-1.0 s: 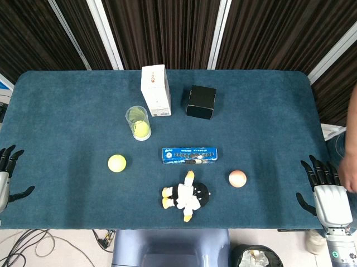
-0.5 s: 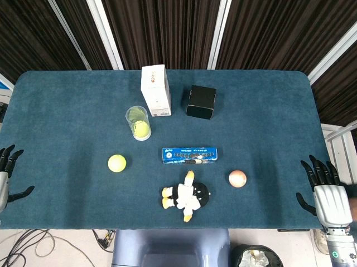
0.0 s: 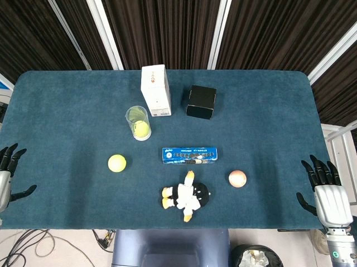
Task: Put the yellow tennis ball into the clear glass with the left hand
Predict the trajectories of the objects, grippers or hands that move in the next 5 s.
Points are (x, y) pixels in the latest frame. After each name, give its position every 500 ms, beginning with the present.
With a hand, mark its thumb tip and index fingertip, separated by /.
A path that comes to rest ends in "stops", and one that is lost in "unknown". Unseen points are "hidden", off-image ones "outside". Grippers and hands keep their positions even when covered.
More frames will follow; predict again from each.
yellow tennis ball: (117, 163) (117, 163) (117, 163) (117, 163) (117, 163) (116, 165) (114, 165) (112, 164) (116, 143) (131, 123) (131, 114)
left robot hand: (36, 186)/(26, 150) (68, 180)/(73, 145) (92, 177)/(107, 144) (106, 179)/(122, 149) (110, 180)/(126, 152) (112, 180)/(126, 157) (111, 177)/(124, 155) (109, 175)/(121, 152) (115, 155)/(125, 129) (132, 136)/(139, 108) (133, 127)/(136, 98)
right robot hand: (298, 193)/(302, 161) (299, 193)/(304, 160) (300, 192)/(305, 160) (301, 192)/(306, 160) (302, 192)/(308, 160) (303, 192)/(309, 160) (303, 192)/(309, 160) (303, 193)/(309, 161) (300, 193)/(305, 161) (301, 193)/(305, 161) (304, 193)/(310, 161)

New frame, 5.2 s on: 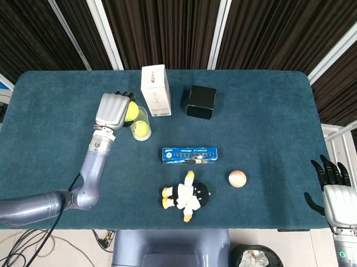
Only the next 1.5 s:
yellow tennis ball: (129, 111) (138, 117) (140, 121) (139, 121)
left robot hand: (131, 124)/(134, 95) (133, 125)/(136, 97) (128, 124)/(132, 92) (95, 142)/(96, 106)

